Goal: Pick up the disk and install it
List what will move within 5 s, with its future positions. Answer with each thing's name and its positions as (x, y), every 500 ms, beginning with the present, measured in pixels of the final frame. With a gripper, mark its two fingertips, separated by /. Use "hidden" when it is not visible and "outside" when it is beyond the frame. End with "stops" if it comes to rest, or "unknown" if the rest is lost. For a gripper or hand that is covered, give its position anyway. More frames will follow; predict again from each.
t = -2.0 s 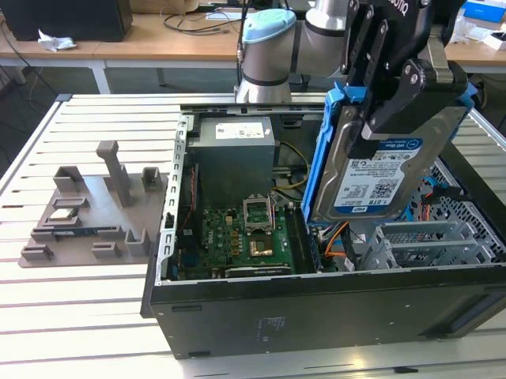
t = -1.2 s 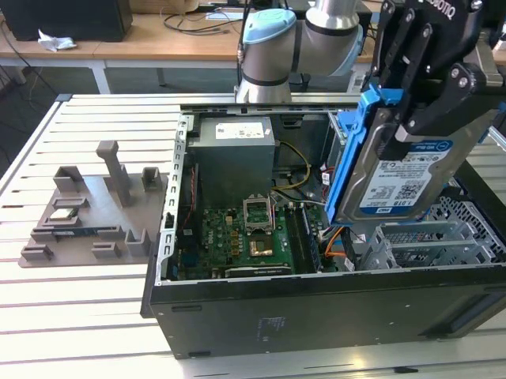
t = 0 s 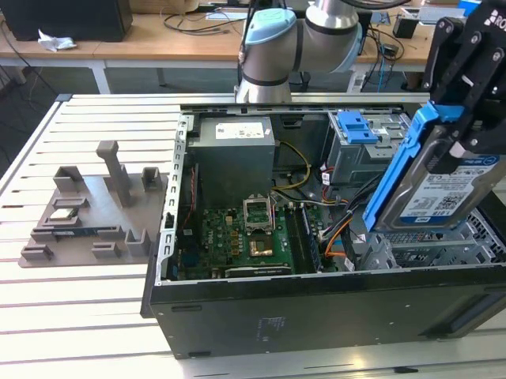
hard disk in blue caddy: (447, 167) (454, 171) (462, 175) (461, 179) (459, 184) (456, 189) (454, 193) (449, 201) (445, 208) (442, 211) (424, 235)
gripper: (428, 149)/(441, 169) (439, 153)/(453, 173) (448, 154)/(462, 173) (450, 155)/(464, 174) (451, 158)/(464, 176) (444, 164)/(457, 183) (439, 171)/(451, 190) (433, 180)/(445, 199) (428, 188)/(439, 206) stops

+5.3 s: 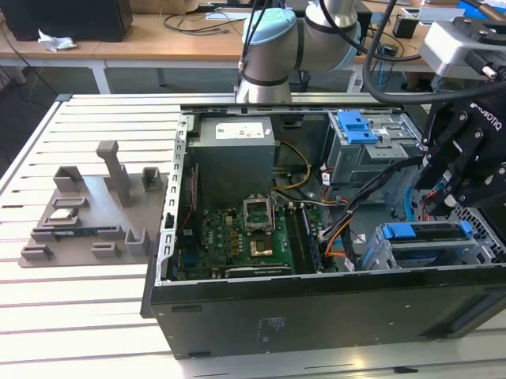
gripper: (425, 188)/(439, 211) (427, 193)/(435, 207) (431, 200)/(431, 200) (434, 199)/(434, 200) (450, 196)/(450, 196) (457, 195)/(457, 195) (457, 195)/(457, 196) (451, 185)/(465, 206) (452, 176)/(468, 200) (449, 174)/(464, 196) (445, 183)/(459, 205)

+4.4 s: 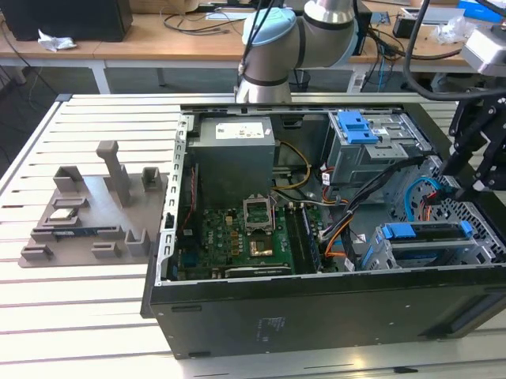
gripper: (450, 173)/(465, 195) (446, 181)/(460, 203) (445, 183)/(459, 205) (449, 190)/(455, 200) (450, 192)/(454, 198) (450, 192)/(454, 198) (453, 187)/(460, 198) (453, 188)/(459, 197) (455, 190)/(457, 194) stops

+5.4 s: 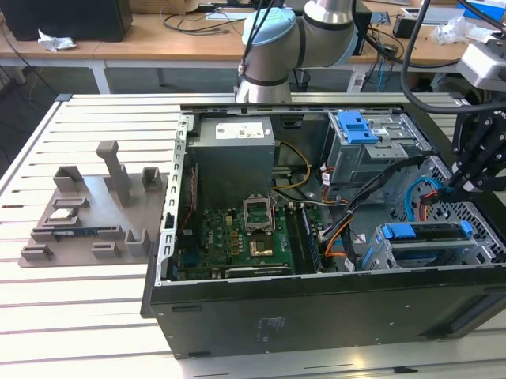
power cable with black connector: (435, 201) (435, 201) (435, 201) (435, 201) (435, 201) (434, 203) (434, 205) (435, 207) (437, 210) stops
gripper: (452, 192)/(455, 196) (452, 193)/(454, 196) (452, 193)/(455, 197) (452, 193)/(454, 197) (451, 193)/(454, 197) (451, 196)/(454, 200) (451, 202)/(454, 206) (451, 205)/(454, 209) (452, 208)/(454, 212) stops

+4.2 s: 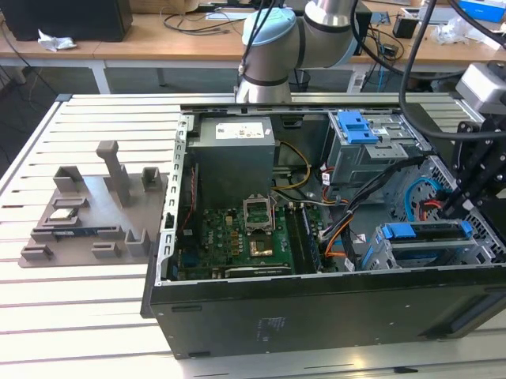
gripper: (452, 209)/(454, 213) (452, 210)/(454, 214) (451, 211)/(454, 216) (451, 212)/(453, 217) (450, 213)/(453, 217) (449, 214)/(452, 219) (448, 217)/(450, 221) (446, 217)/(448, 221) (444, 219)/(446, 223) stops

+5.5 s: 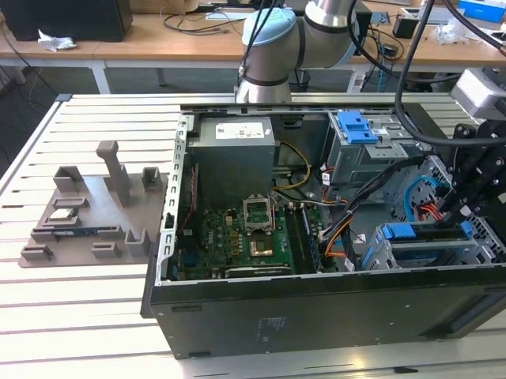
gripper: (447, 210)/(453, 219) (448, 209)/(453, 217) (451, 212)/(451, 212) (454, 208)/(454, 208) (459, 202)/(460, 202) (464, 196)/(464, 196) (468, 190)/(469, 191) (472, 187)/(472, 187) (472, 186)/(472, 187) (471, 186)/(472, 187) (459, 186)/(459, 187)

